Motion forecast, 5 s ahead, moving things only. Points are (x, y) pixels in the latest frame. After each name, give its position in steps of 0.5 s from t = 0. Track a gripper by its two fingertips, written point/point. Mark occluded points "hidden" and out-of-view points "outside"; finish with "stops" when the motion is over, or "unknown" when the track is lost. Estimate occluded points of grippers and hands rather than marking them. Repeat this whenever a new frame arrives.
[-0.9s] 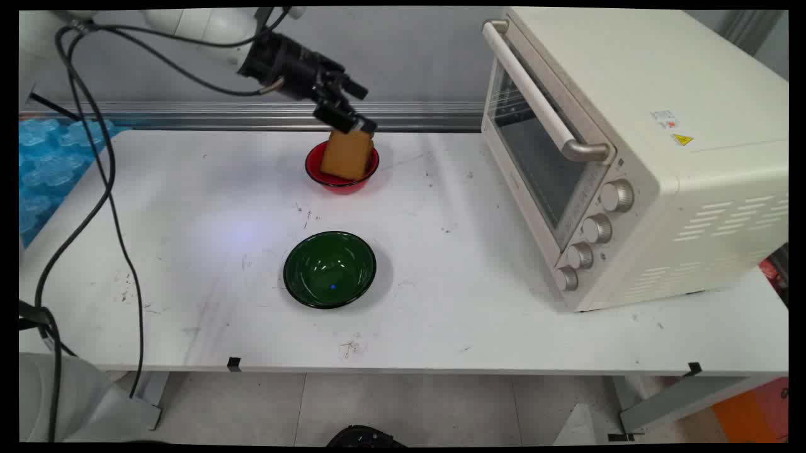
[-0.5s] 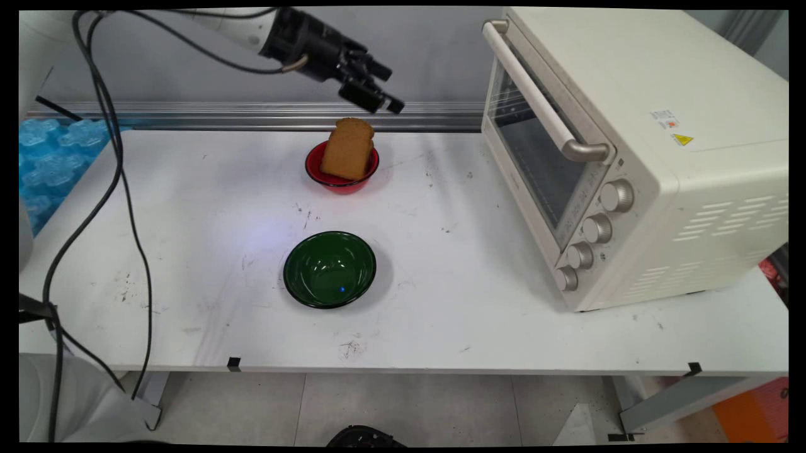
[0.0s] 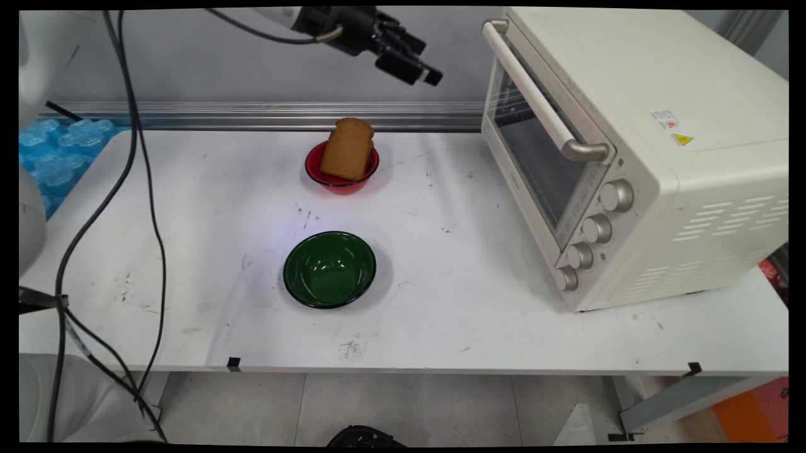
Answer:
robot gripper: (440, 79)/(423, 48) (468, 66)/(451, 38) (497, 53)/(479, 28) (520, 45)/(502, 22) (533, 48)/(514, 25) (539, 57)/(522, 32) (546, 68)/(530, 40) (547, 77)/(536, 53) (544, 84)/(537, 68) (536, 90)/(529, 73) (526, 97)/(519, 80)

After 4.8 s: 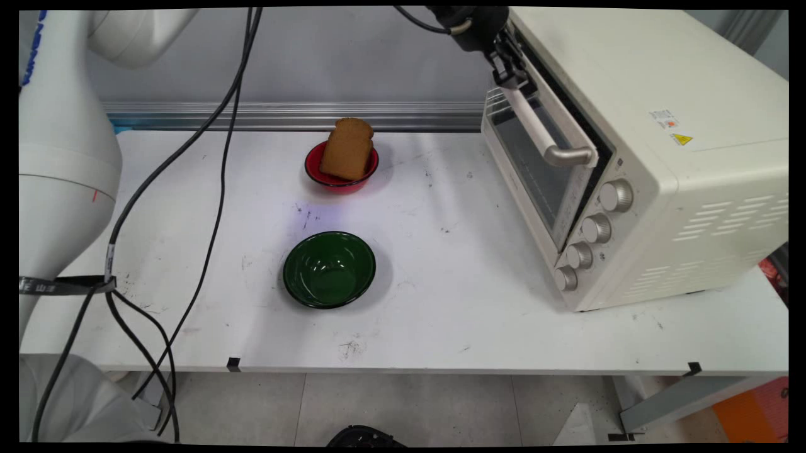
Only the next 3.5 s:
oven door with handle: (536, 141) (527, 142) (517, 144) (503, 149) (493, 154) (485, 159) (478, 164) (472, 171)
robot gripper: (531, 93)/(524, 76) (517, 104)/(510, 86) (502, 114)/(496, 96) (481, 123)/(475, 105) (466, 127)/(460, 109) (452, 133)/(448, 116) (439, 143)/(435, 127) (426, 157)/(422, 140)

